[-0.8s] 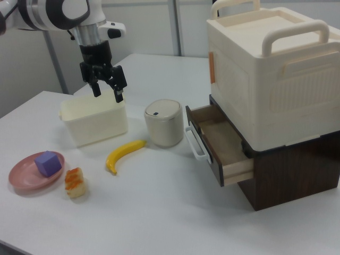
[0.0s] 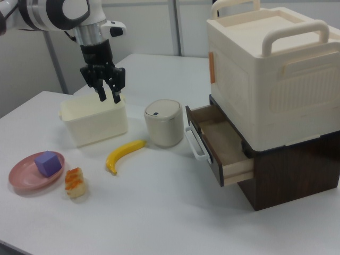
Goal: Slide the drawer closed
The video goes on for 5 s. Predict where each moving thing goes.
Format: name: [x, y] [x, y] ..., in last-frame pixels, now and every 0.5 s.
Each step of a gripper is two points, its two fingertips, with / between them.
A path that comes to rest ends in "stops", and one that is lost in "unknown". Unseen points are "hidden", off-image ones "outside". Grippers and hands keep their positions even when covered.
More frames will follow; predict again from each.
dark wooden drawer with white handle: [229, 139] [229, 139] [229, 139] [229, 139] [229, 139] [229, 139] [230, 138] [238, 137] [245, 135] [252, 133] [255, 132]
gripper: [119, 102]/[105, 101] [113, 105]/[112, 105] [115, 108]/[115, 108] [121, 124]/[121, 124] [131, 139]/[130, 139] [147, 147]/[147, 147] [171, 152]/[171, 151] [190, 155]/[190, 155] [204, 151]/[204, 151] [215, 152]/[215, 151] [224, 153]/[224, 153]

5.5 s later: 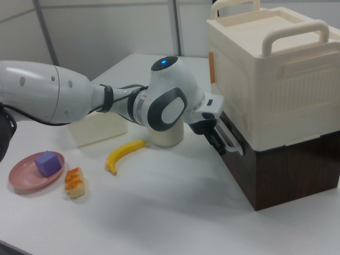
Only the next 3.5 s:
gripper: [224, 153]/[224, 153] [184, 137]/[183, 137] [138, 122]/[137, 121] [126, 117]/[113, 114] [125, 112]/[105, 108] [123, 105]/[103, 99] stops

